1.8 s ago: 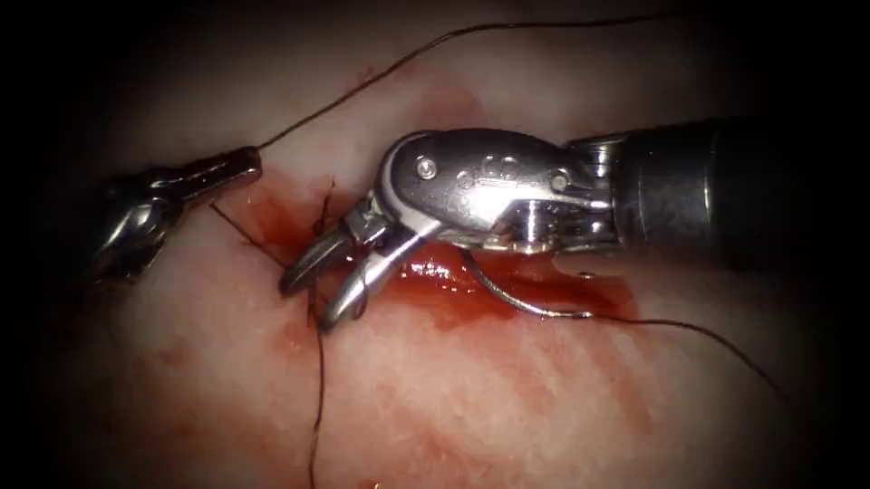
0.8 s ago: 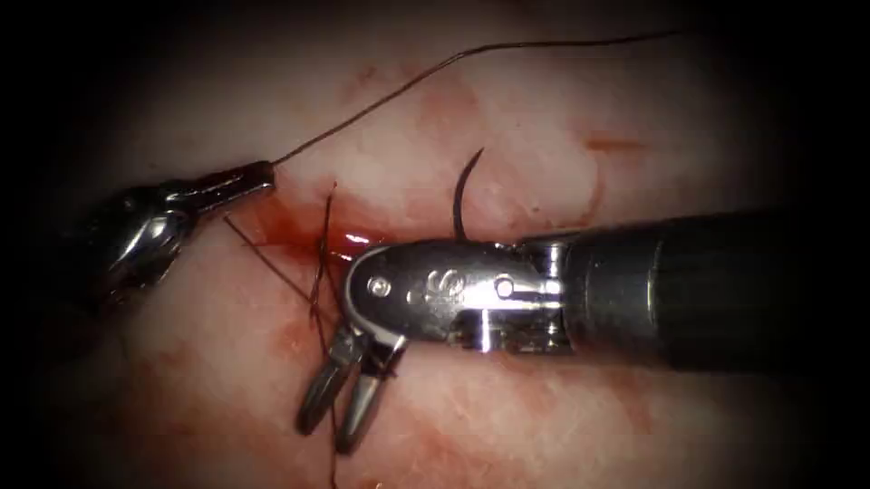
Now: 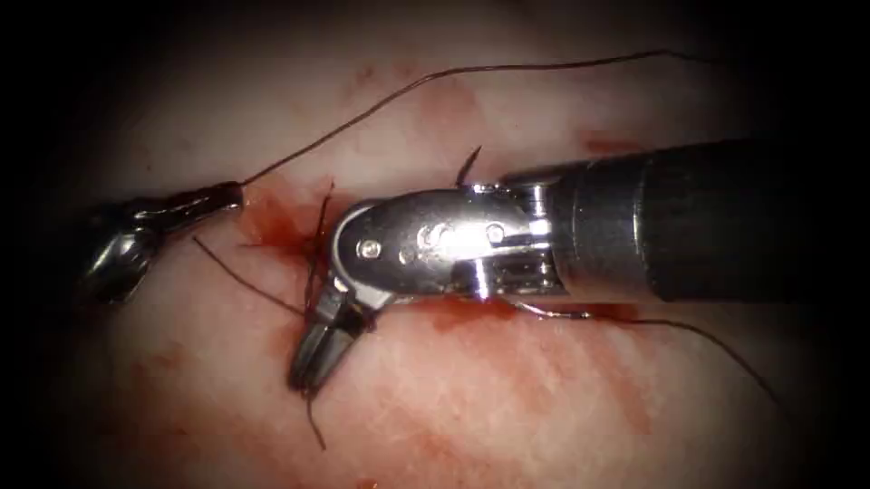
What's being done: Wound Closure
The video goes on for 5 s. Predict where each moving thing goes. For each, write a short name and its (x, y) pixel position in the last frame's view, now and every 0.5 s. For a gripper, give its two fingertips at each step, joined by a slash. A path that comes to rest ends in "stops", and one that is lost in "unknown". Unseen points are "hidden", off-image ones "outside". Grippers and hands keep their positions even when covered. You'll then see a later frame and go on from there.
curved suture needle: (489, 262) (489, 262) (485, 253) (484, 252) (485, 245) (486, 241) (484, 248) stops
dark suture thread: (415, 208) (397, 239) (394, 261) (389, 292) (410, 299) (423, 298) (427, 302) (433, 305) (433, 304) (407, 287) (365, 250)
left gripper: (238, 186)/(241, 202) (217, 278)/(220, 296) (197, 406)/(198, 427) (162, 459)/(162, 480) outside outside outside outside outside outside (60, 369)/(63, 388)
right gripper: (295, 387)/(307, 394) (322, 236)/(332, 244) (325, 216)/(336, 225) (326, 207)/(337, 217) (328, 193)/(339, 203) (322, 188)/(330, 199) (317, 171)/(322, 185) (320, 161)/(323, 176) (333, 137)/(335, 155) (355, 71)/(355, 112) (355, 60)/(349, 129)

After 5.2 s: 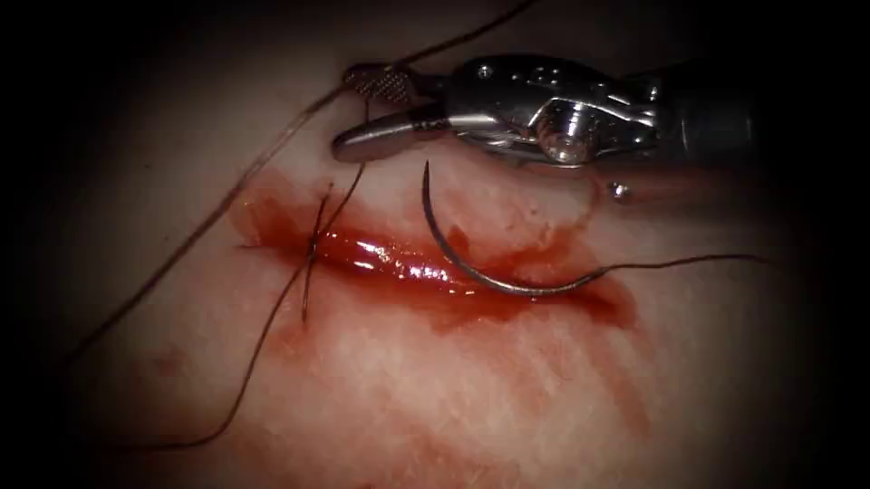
dark suture thread: (347, 235) (307, 230) (331, 204) (349, 187) (358, 183) (370, 178) (386, 173) (404, 170) (419, 168) (423, 174) (400, 190)
left gripper: (60, 369)/(63, 388) (118, 183)/(121, 206) (213, 92)/(219, 114) (281, 38)/(287, 60) (300, 50)/(304, 72) (311, 71)/(315, 92) (305, 109)/(309, 129) (296, 152)/(298, 171) (299, 173)/(302, 192) (293, 179)/(296, 199) (287, 148)/(290, 172)
right gripper: (344, 76)/(334, 149) (249, 141)/(227, 224) (208, 173)/(185, 260) (187, 194)/(164, 285) (186, 192)/(169, 293) (186, 181)/(170, 290) (228, 170)/(194, 269) (307, 161)/(253, 246) (354, 152)/(289, 227) (361, 149)/(290, 218) (308, 177)/(240, 242)

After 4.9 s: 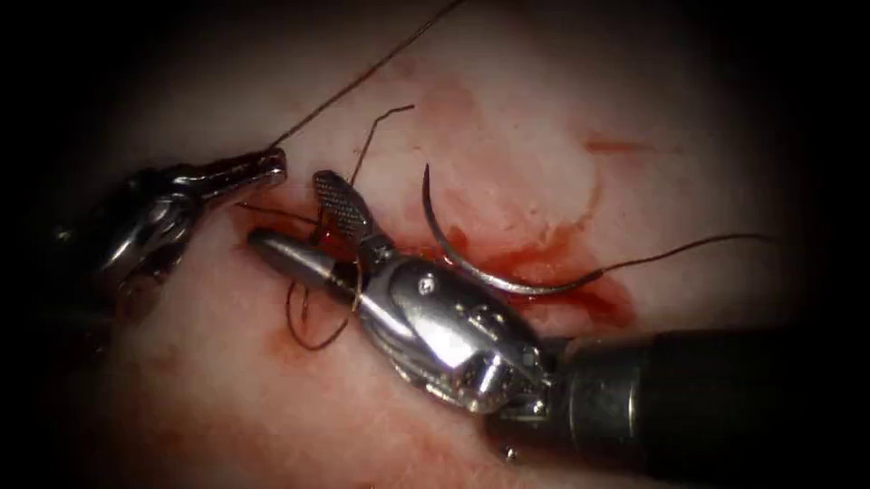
dark suture thread: (400, 193) (403, 179) (409, 170) (420, 165) (434, 159) (444, 156) (446, 156) (447, 156) (446, 155) (446, 155) (410, 165)
left gripper: (281, 152)/(284, 177) (310, 131)/(313, 153) (329, 127)/(331, 149) (325, 149)/(328, 171) (321, 168)/(323, 190) (326, 178)/(329, 200) (326, 176)/(329, 198) (326, 176)/(329, 198) (325, 178)/(328, 200) (325, 180)/(328, 202) (295, 108)/(298, 128)
right gripper: (319, 174)/(250, 238) (264, 191)/(201, 260) (234, 192)/(176, 264) (284, 170)/(221, 239) (366, 159)/(294, 222) (391, 161)/(319, 209) (392, 152)/(323, 172) (386, 141)/(329, 150) (373, 129)/(336, 137) (361, 118)/(343, 124) (340, 180)/(325, 187)

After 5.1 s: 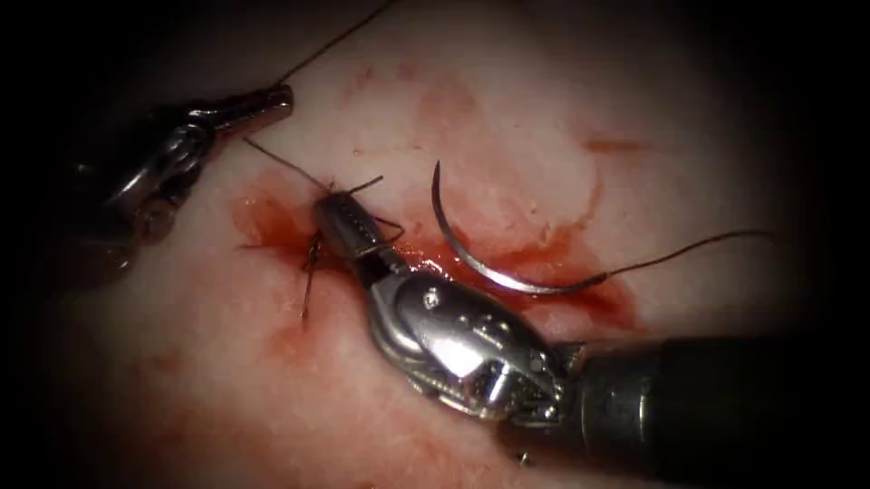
curved suture needle: (488, 255) (493, 246) (500, 228) (500, 228) (500, 228) (500, 226) stops
dark suture thread: (401, 167) (394, 170) (389, 162) (390, 165) (391, 168) (391, 169) (389, 168) (382, 171) (381, 186) (370, 188) (363, 189)
left gripper: (288, 90)/(291, 110) (322, 0)/(326, 5) outside outside outside outside outside outside outside outside outside
right gripper: (336, 196)/(321, 204) (307, 258)/(295, 266) (290, 308)/(275, 319) (296, 320)/(281, 330) (300, 332)/(285, 342) (303, 344)/(289, 354) (304, 353)/(291, 363) (308, 342)/(284, 364) (416, 251)/(348, 332) (383, 143)/(316, 217) (336, 115)/(273, 180)

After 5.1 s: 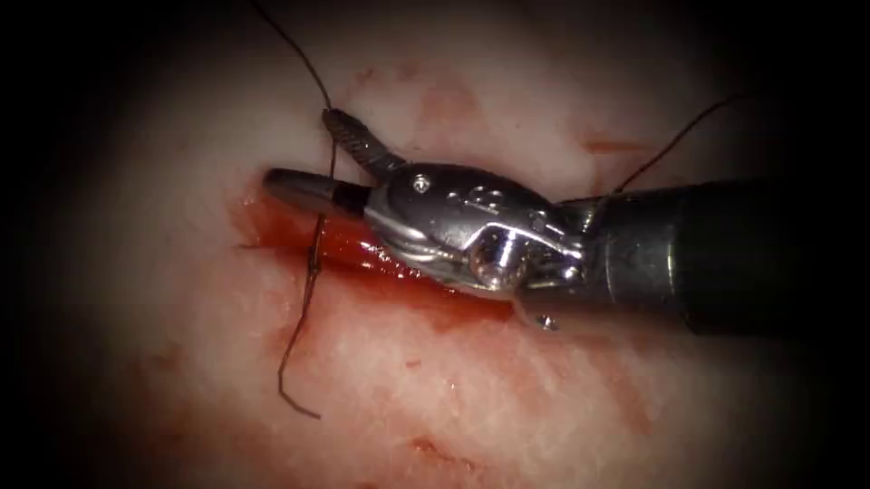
curved suture needle: (503, 221) (500, 227) (498, 231) (497, 234) (496, 236) (496, 236) (497, 234) (502, 222) (508, 206) (511, 200) (511, 200)
dark suture thread: (362, 189) (354, 193) (347, 195) (342, 197) (343, 187) (355, 158) (370, 147) (401, 140) (443, 129) (459, 127) (459, 130)
left gripper: outside outside outside outside outside outside (343, 0)/(347, 7) outside outside (208, 173)/(178, 295) (260, 263)/(231, 384)
right gripper: (328, 114)/(265, 178) (302, 110)/(240, 175) (269, 132)/(222, 184) (231, 172)/(209, 200) (265, 174)/(249, 201) (409, 120)/(367, 181) (466, 103)/(414, 179) (467, 112)/(414, 188) (467, 119)/(414, 196) (451, 162)/(397, 249) (450, 204)/(397, 294)

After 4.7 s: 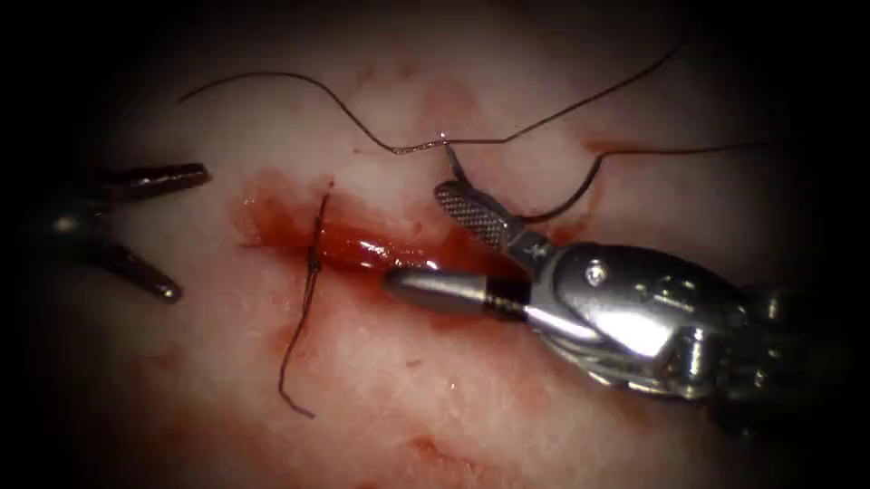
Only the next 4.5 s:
left gripper: (208, 173)/(178, 295) (295, 323)/(266, 443) (306, 379)/(293, 445) (313, 367)/(311, 388) (289, 313)/(288, 336) (299, 304)/(298, 329) (307, 319)/(305, 342) (309, 327)/(308, 350) (224, 252)/(223, 273) (113, 150)/(114, 168)
right gripper: (439, 189)/(386, 281) (457, 215)/(405, 303) (452, 218)/(401, 307) (408, 246)/(368, 342) (327, 266)/(303, 369) (264, 239)/(241, 340) (246, 230)/(223, 331) (227, 241)/(212, 308) (317, 224)/(299, 276) (466, 166)/(428, 271)

